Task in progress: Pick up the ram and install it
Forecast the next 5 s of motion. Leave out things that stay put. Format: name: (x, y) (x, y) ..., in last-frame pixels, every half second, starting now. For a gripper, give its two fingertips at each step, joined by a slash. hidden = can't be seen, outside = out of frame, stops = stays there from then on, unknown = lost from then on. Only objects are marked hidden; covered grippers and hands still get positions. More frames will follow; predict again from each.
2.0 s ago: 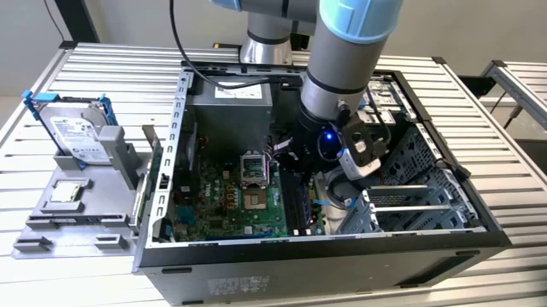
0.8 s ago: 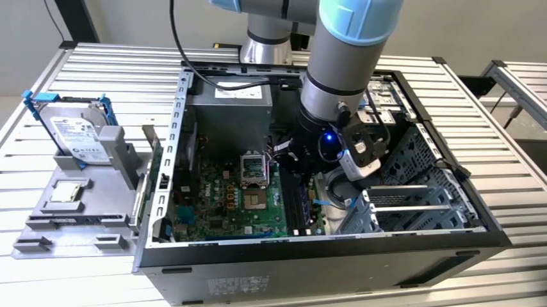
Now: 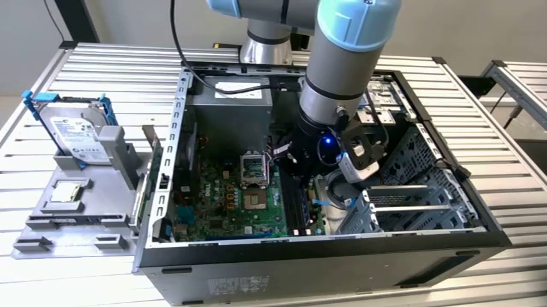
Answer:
black robot gripper: (296, 194)/(309, 194) (296, 191)/(309, 191) (297, 188)/(310, 188) (298, 183)/(311, 183) (299, 179)/(312, 179) (301, 179)/(310, 179) stops

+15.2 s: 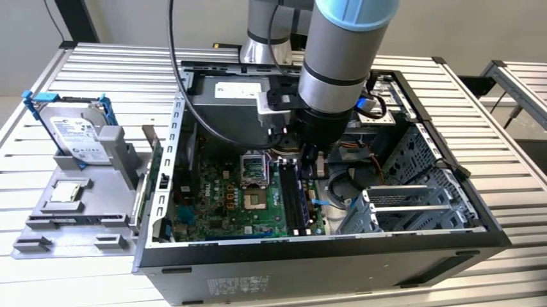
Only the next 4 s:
black robot gripper: (303, 182)/(303, 179) (304, 186)/(303, 182) (304, 189)/(303, 186) (305, 192)/(304, 189) (305, 195)/(304, 192) (306, 192)/(305, 188) (307, 187)/(307, 183) (309, 181)/(308, 178) (310, 176)/(309, 172)

